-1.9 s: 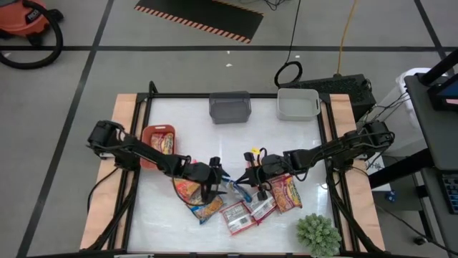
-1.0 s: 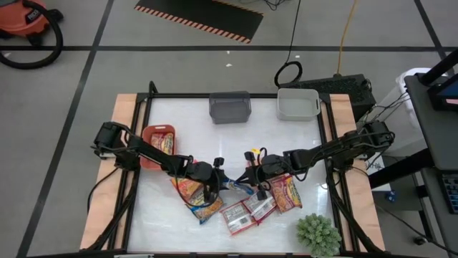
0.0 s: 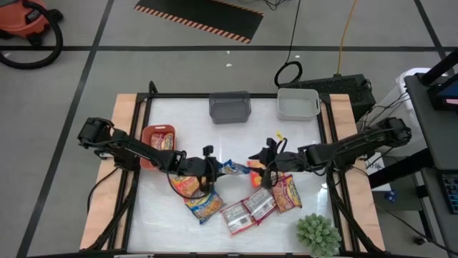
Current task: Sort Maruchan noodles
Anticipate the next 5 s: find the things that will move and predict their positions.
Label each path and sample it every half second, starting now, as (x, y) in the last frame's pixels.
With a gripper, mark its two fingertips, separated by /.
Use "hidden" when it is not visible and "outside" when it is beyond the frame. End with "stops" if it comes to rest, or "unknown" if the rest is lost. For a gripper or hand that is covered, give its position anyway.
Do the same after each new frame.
blue noodle packet: (234, 168) (234, 166) (234, 166) (233, 166) (233, 167) (233, 165) (237, 148) (252, 124) (263, 115) (272, 109) (281, 101)
robot's left gripper: (227, 167)/(227, 173) (227, 165)/(228, 171) (228, 164)/(229, 171) (228, 165)/(229, 171) (228, 167)/(228, 174) (223, 161)/(225, 174) (214, 135)/(218, 148) (209, 118)/(212, 132) (206, 126)/(208, 140) (206, 135)/(208, 149) (207, 132)/(209, 146)
robot's right gripper: (247, 167)/(249, 158) (241, 172)/(243, 159) (236, 170)/(238, 158) (236, 170)/(237, 163) (237, 170)/(237, 163) (242, 169)/(242, 163) (246, 152)/(247, 146) (261, 128)/(263, 122) (272, 120)/(275, 114) (281, 114)/(282, 108) (292, 102)/(293, 96)

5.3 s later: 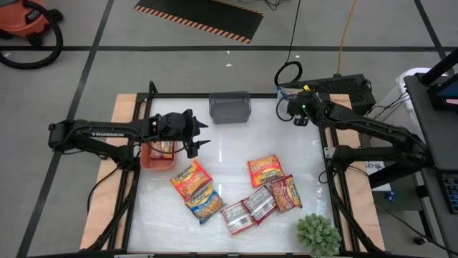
blue noodle packet: (287, 96) (290, 101) (293, 105) (296, 107) stops
robot's right gripper: (297, 99)/(299, 93) (298, 101)/(299, 96) (302, 105)/(302, 98) (301, 109)/(301, 101) (306, 112)/(307, 104) (306, 111)/(307, 105) (304, 111)/(307, 102) (302, 113)/(302, 112) (300, 112)/(300, 112) (298, 106)/(298, 106) (275, 129)/(275, 129)

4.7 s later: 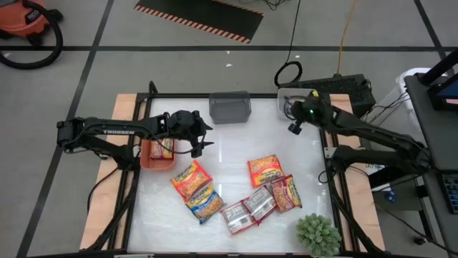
orange noodle packet: (266, 171) (266, 171) (266, 171) (266, 171) (266, 171) (267, 171) (267, 170) (267, 169) (266, 168) (263, 165) (255, 157)
robot's left gripper: (212, 130)/(213, 143) (212, 131)/(214, 144) (216, 140)/(217, 153) (215, 144)/(216, 158) (212, 146)/(213, 160) (214, 151)/(214, 165) (214, 158)/(213, 172) (216, 156)/(215, 171) (217, 156)/(216, 171) (217, 156)/(216, 171) (221, 145)/(223, 160)
robot's right gripper: (291, 107)/(291, 107) (271, 143)/(271, 143) (271, 157)/(271, 157) (259, 158)/(260, 155) (246, 163)/(247, 158) (247, 165)/(249, 158) (248, 161)/(249, 160) (250, 164)/(251, 160) (251, 163)/(251, 162) (248, 156)/(248, 156) (249, 145)/(249, 145)

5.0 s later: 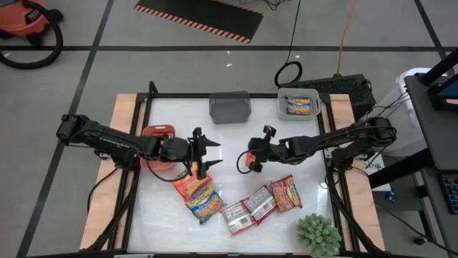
orange noodle packet: (255, 157) (250, 151) (251, 151) (250, 150) (249, 150) (249, 150) (249, 153) (248, 154) stops
robot's left gripper: (221, 145)/(223, 160) (225, 150)/(227, 165) (234, 147)/(238, 161) (241, 148)/(246, 161) (242, 145)/(247, 157) (243, 145)/(248, 157) (242, 143)/(247, 155) (244, 151)/(248, 162) (244, 148)/(248, 159) (245, 151)/(247, 156) (245, 154)/(247, 160)
robot's right gripper: (249, 145)/(249, 145) (247, 136)/(247, 136) (250, 136)/(250, 136) (251, 135)/(251, 135) (248, 137)/(248, 137) (247, 141)/(247, 141) (254, 145)/(254, 145) (255, 146)/(255, 146) (251, 147)/(251, 147) (252, 148)/(252, 148) (259, 153)/(261, 149)

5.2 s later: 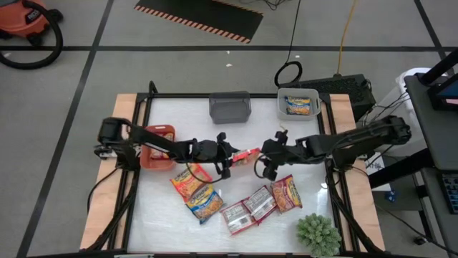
orange noodle packet: (245, 157) (241, 157) (239, 157) (239, 160) (239, 164) (238, 160) (233, 149) (223, 123) (227, 96) (229, 84) (226, 93)
robot's left gripper: (242, 153)/(243, 159) (234, 153)/(234, 159) (234, 154)/(234, 160) (233, 156)/(232, 162) (233, 160)/(233, 166) (233, 155)/(233, 163) (215, 139)/(218, 150) (196, 133)/(202, 143) (201, 133)/(206, 143) stops
robot's right gripper: (258, 159)/(260, 153) (241, 165)/(244, 154) (239, 161)/(242, 149) (235, 164)/(237, 151) (236, 167)/(237, 156) (240, 160)/(241, 156) (239, 153)/(240, 148) (226, 127)/(228, 123) (230, 96)/(233, 92) (230, 90)/(233, 87) (227, 98)/(230, 96)

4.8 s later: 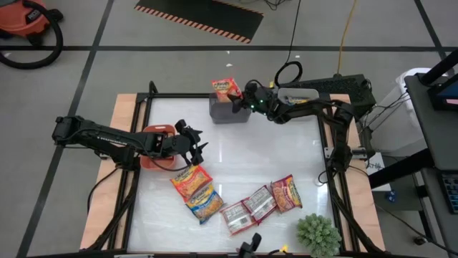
orange noodle packet: (227, 90) (224, 99) (226, 101) (228, 104) (230, 106) (234, 105) (232, 102) (229, 104) (223, 101) (225, 103) (229, 105)
robot's left gripper: (203, 132)/(208, 143) (203, 133)/(208, 144) (204, 131)/(209, 142) (204, 131)/(209, 142) (204, 131)/(209, 142) (204, 131)/(209, 142) (207, 131)/(212, 142) (208, 130)/(213, 141) (208, 130)/(213, 141) (208, 129)/(213, 141) (211, 126)/(216, 138)
robot's right gripper: (228, 94)/(231, 92) (226, 102)/(229, 100) (227, 104)/(231, 102) (228, 104)/(233, 99) (236, 102)/(237, 101) (244, 100)/(244, 100) (238, 96)/(238, 96) (233, 97)/(233, 97) (227, 98)/(227, 98) (224, 101)/(224, 101) (236, 105)/(239, 102)

